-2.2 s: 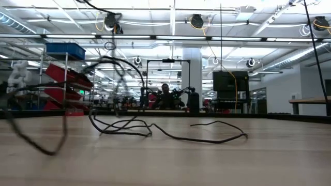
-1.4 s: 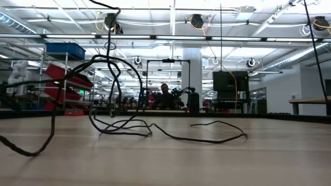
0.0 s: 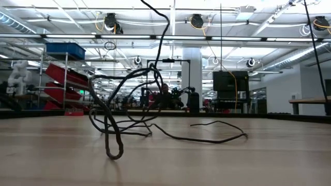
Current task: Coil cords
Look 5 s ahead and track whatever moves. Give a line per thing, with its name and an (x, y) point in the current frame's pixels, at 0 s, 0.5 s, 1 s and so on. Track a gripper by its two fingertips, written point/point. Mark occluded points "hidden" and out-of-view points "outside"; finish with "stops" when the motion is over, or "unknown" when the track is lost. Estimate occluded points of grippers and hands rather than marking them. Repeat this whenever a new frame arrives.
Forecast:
black cord: (141, 98) (148, 100) (155, 101) (127, 96) (127, 93) (126, 92) (123, 92) (121, 92) (118, 94) (104, 87) (110, 86)
right gripper: outside outside outside outside (163, 12)/(172, 11) (160, 4)/(168, 3) outside (157, 10)/(165, 8) (152, 8)/(160, 7) outside outside

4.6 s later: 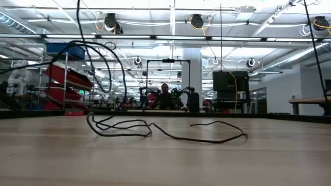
black cord: (101, 85) (113, 86) (125, 87) (115, 88) (92, 89) (84, 88) (86, 88) (88, 87) (90, 91) (87, 89) (104, 81)

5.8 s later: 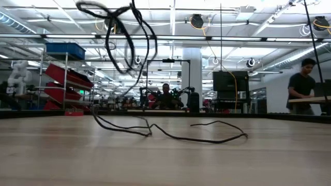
black cord: (132, 67) (129, 72) (136, 72) (126, 67) (128, 67) (128, 70) (129, 78) (131, 79) (129, 79) (129, 79) (125, 65)

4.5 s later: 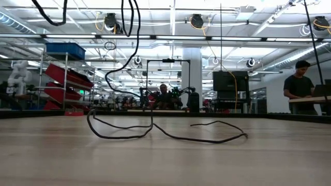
black cord: (129, 79) (125, 65) (140, 74) (150, 91) (149, 89) (147, 86) (158, 81) (113, 134) (99, 134) (94, 120) (93, 118)
right gripper: outside outside outside outside outside outside (184, 5)/(188, 3) (192, 4)/(210, 6) outside outside outside

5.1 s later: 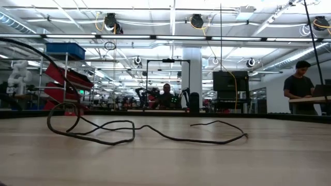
black cord: (93, 118) (88, 92) (94, 87) (97, 85) (96, 88) (89, 105) (106, 90) (105, 87) (124, 79) (114, 83) (100, 90)

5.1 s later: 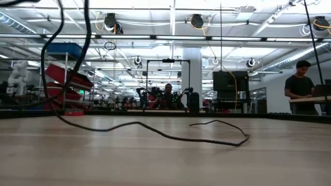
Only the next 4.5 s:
black cord: (98, 90) (91, 94) (101, 97) (99, 104) (90, 104) (158, 109) (247, 116) (271, 122) (252, 128) (233, 134)
right gripper: outside outside (129, 6)/(140, 5) outside (129, 28)/(141, 23) (175, 30)/(185, 28) (233, 33)/(241, 34) outside outside outside

